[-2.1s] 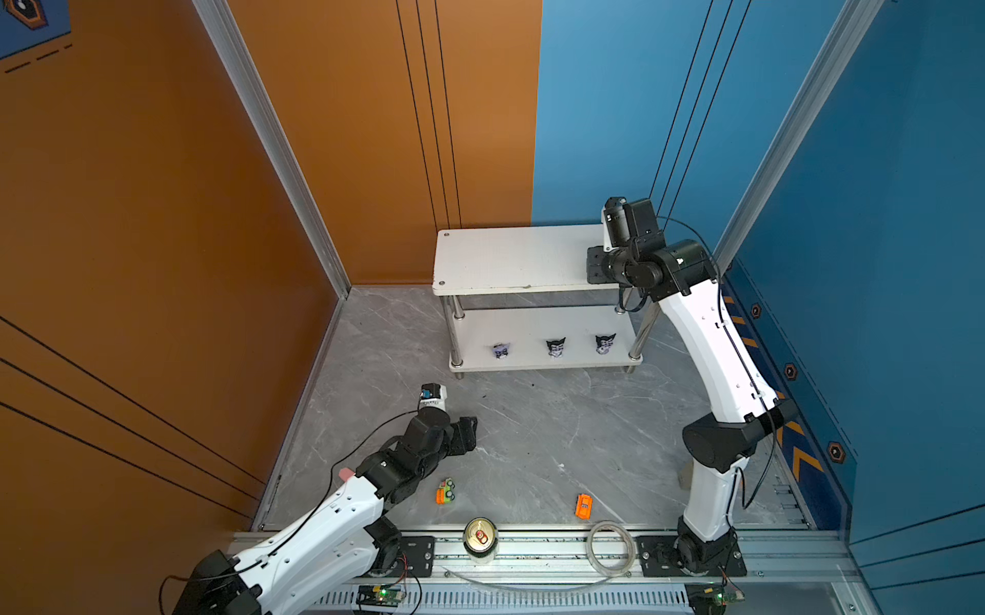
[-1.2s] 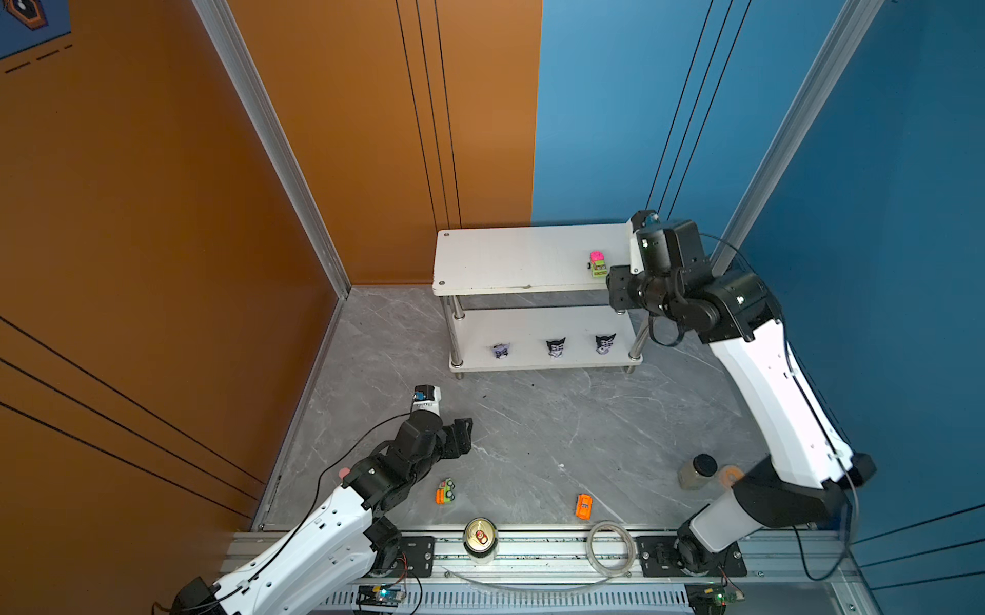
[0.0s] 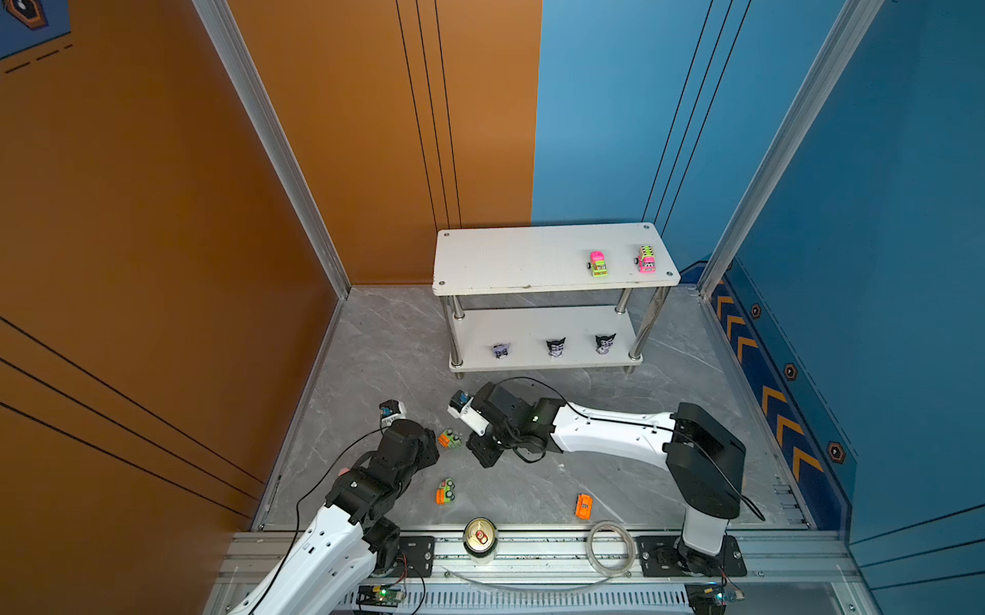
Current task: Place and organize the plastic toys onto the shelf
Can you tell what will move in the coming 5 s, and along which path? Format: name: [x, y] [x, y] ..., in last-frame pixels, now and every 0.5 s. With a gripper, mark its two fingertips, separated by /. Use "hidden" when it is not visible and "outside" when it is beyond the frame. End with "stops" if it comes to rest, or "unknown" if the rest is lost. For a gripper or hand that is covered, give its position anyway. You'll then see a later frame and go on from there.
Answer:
robot's left gripper: [413, 442]/[433, 435] [408, 449]/[431, 438] [412, 452]/[435, 440] [414, 450]/[438, 438] [416, 448]/[439, 437] [417, 448]/[440, 436] [425, 452]/[453, 441] [442, 437]/[471, 430] [461, 429]/[483, 426] [466, 428]/[492, 425] [466, 439]/[477, 438]
robot's right gripper: [468, 446]/[469, 446] [448, 434]/[448, 434] [458, 428]/[458, 427] [458, 418]/[459, 418] [450, 427]/[451, 427] [464, 425]/[464, 425] [487, 417]/[487, 416] [519, 419]/[522, 418] [530, 418]/[533, 416] [540, 420]/[543, 419] [540, 420]/[543, 418]

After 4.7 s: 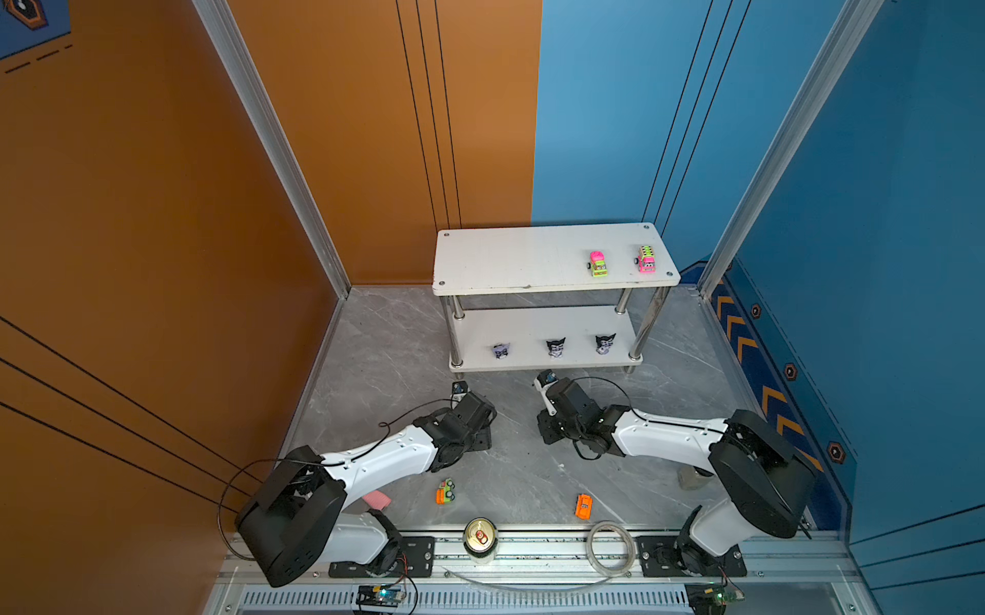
robot's left gripper: [461, 434]/[486, 431] [468, 436]/[477, 436] [520, 334]/[532, 336] [563, 286]/[575, 289] [550, 265]/[562, 267] [546, 260]/[557, 260] [546, 266]/[563, 267] [543, 267]/[573, 269] [522, 276]/[564, 286] [422, 381]/[444, 380] [395, 408]/[414, 402]
robot's right gripper: [539, 419]/[542, 417] [540, 420]/[543, 418] [552, 410]/[555, 409] [559, 409]/[562, 408] [560, 407]/[563, 407] [559, 408]/[563, 407] [559, 408]/[563, 407] [560, 407]/[564, 406] [560, 407]/[564, 406] [513, 443]/[515, 441] [459, 463]/[459, 462]

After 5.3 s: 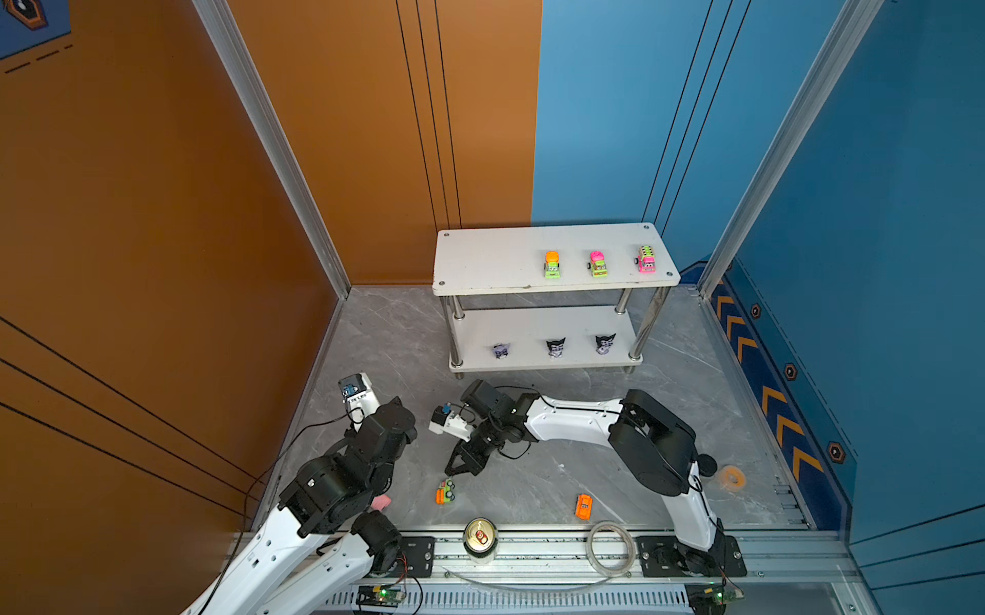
orange and green toy truck: [445, 492] [444, 494] [443, 496] [445, 498] [445, 491] [447, 477] [450, 463] [450, 457] [448, 458] [456, 460] [461, 463]
robot's left gripper: [381, 408]/[400, 399] [387, 413]/[406, 405] [388, 413]/[407, 405] [388, 413]/[407, 405] [388, 413]/[408, 405] [390, 416]/[409, 408] [395, 421]/[413, 413] [404, 432]/[420, 425] [410, 428]/[426, 422] stops
robot's right gripper: [448, 474]/[448, 473] [455, 488]/[455, 488] [456, 485]/[456, 485] [442, 488]/[442, 488] [446, 485]/[446, 485] [465, 465]/[465, 465] [479, 463]/[479, 463] [450, 442]/[450, 441] [455, 448]/[455, 448] [469, 459]/[469, 458] [480, 461]/[481, 460]

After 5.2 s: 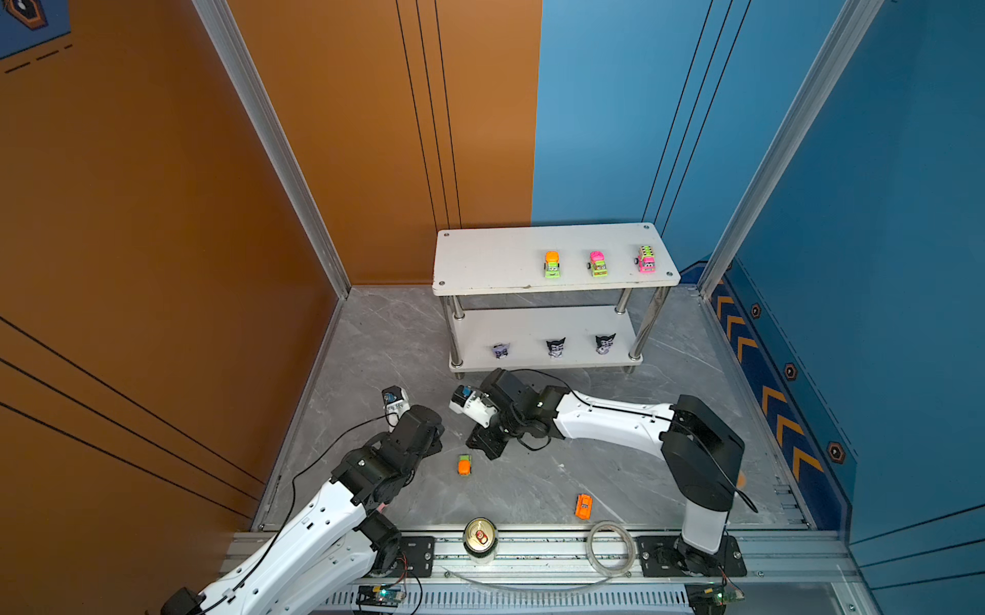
orange and green toy truck: [463, 464] [464, 468] [465, 472] [461, 467] [449, 458] hidden hidden [462, 420] [457, 425] stops
robot's right gripper: [467, 445]/[468, 444] [458, 457]/[460, 454] [483, 472]/[485, 469] [480, 491]/[482, 488] [441, 473]/[443, 470] [447, 437]/[452, 432] [474, 407]/[474, 407] [471, 420]/[472, 419] [466, 415]/[466, 415] [466, 428]/[466, 428] [469, 438]/[470, 437]

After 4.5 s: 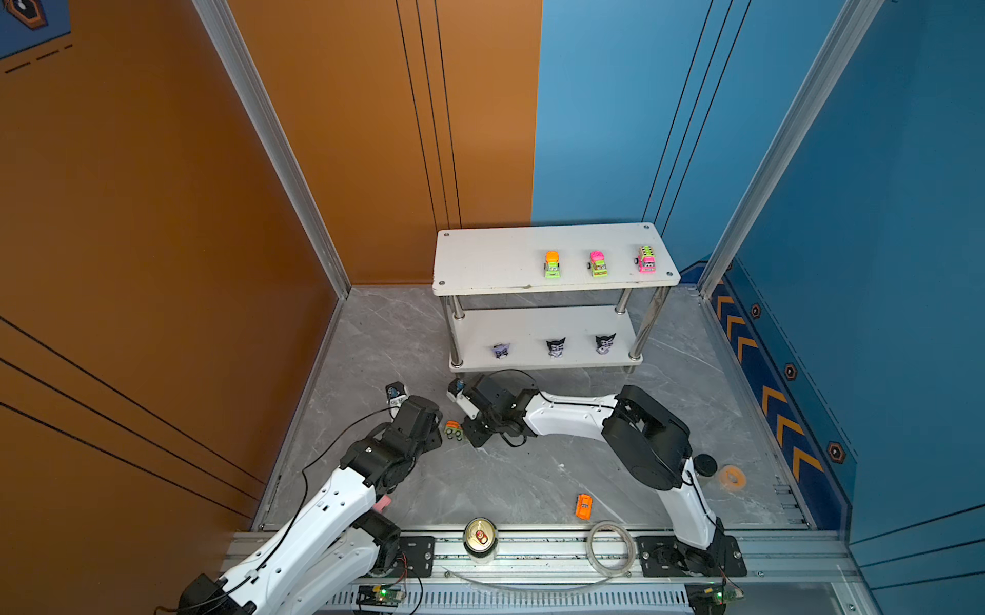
robot's left gripper: [411, 430]/[432, 422] [427, 430]/[439, 426] [445, 424]/[450, 423] [451, 427]/[451, 427] [450, 437]/[451, 437] [435, 456]/[436, 455] [430, 457]/[430, 457] [422, 449]/[434, 444] [421, 451]/[429, 447] [421, 454]/[441, 446] [424, 451]/[449, 441]
robot's right gripper: [466, 428]/[466, 428] [469, 438]/[470, 437] [479, 430]/[480, 430] [481, 430]/[481, 429] [481, 429]/[482, 428] [476, 434]/[476, 434] [462, 453]/[463, 452] [454, 469]/[455, 469] [472, 445]/[473, 445] [452, 452]/[452, 452] [459, 459]/[459, 458]

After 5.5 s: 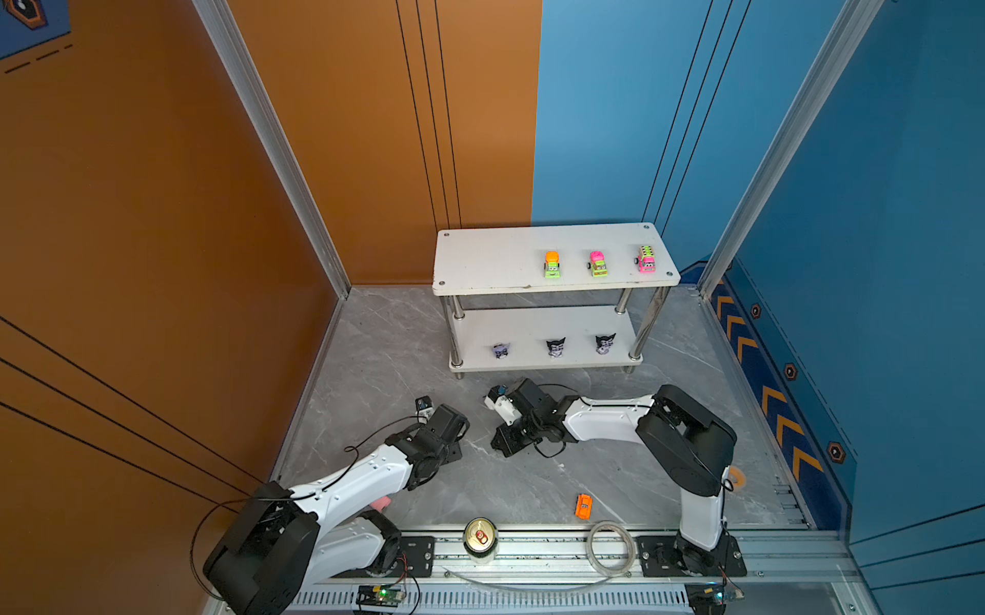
robot's left gripper: [435, 448]/[452, 443] [441, 444]/[451, 441] [478, 323]/[491, 323] [528, 270]/[540, 274] [496, 254]/[509, 256] [505, 265]/[516, 267] [503, 265]/[515, 267] [501, 269]/[517, 271] stops

